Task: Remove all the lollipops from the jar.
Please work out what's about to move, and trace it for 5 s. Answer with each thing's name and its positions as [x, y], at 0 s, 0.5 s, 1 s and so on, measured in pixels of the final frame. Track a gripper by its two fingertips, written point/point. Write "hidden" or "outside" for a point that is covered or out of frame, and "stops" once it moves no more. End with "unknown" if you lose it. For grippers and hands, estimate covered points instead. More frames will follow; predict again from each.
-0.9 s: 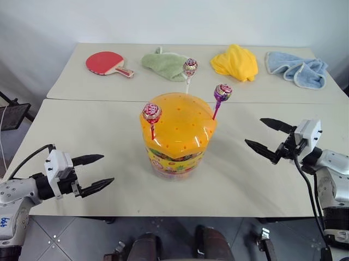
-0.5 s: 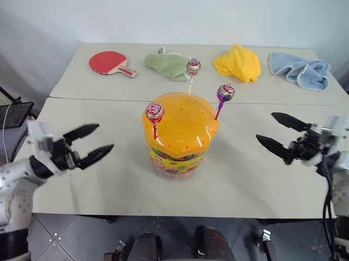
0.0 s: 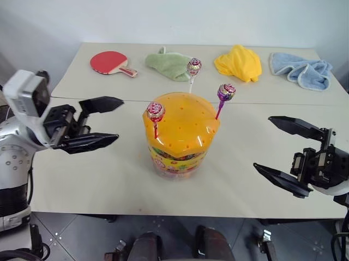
red lollipop: [155, 118] [155, 118] [155, 117] [125, 134] [94, 150] [70, 164] stops
purple lollipop: [224, 98] [224, 98] [224, 98] [224, 98] [224, 98] [224, 98] [224, 98] [229, 95] [259, 92] [289, 144] [297, 165]
left gripper: [124, 102]/[119, 136] [156, 102]/[151, 138] [163, 124]/[162, 129] [129, 134]/[132, 141] [94, 145]/[102, 153] [63, 128]/[73, 144] [100, 79]/[97, 103] [126, 89]/[120, 113] [131, 97]/[124, 127] [143, 109]/[133, 147] [141, 111]/[132, 149]
right gripper: [268, 118]/[253, 164] [250, 112]/[235, 159] [252, 121]/[236, 163] [247, 127]/[236, 169] [241, 133]/[235, 175] [240, 118]/[233, 158] [232, 86]/[216, 110] [222, 100]/[214, 114] [249, 96]/[247, 100] [294, 146]/[289, 151] [288, 151]/[278, 159]

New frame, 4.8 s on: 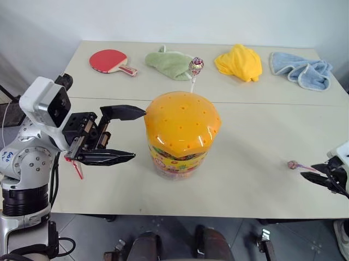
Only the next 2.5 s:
purple lollipop: [298, 166] [296, 164] [294, 161] stops
lollipop with white stick: [193, 72] [191, 72] [189, 72] [206, 88] [255, 125] [304, 163]
left gripper: [146, 113]/[136, 155] [133, 107]/[126, 140] [120, 101]/[115, 125] [119, 98]/[114, 122] [129, 103]/[123, 135] [139, 108]/[131, 148]
right gripper: [311, 166]/[300, 173] [255, 129]/[246, 137] [199, 93]/[192, 101] [196, 94]/[193, 98] [248, 130]/[245, 133] [299, 166]/[297, 169]

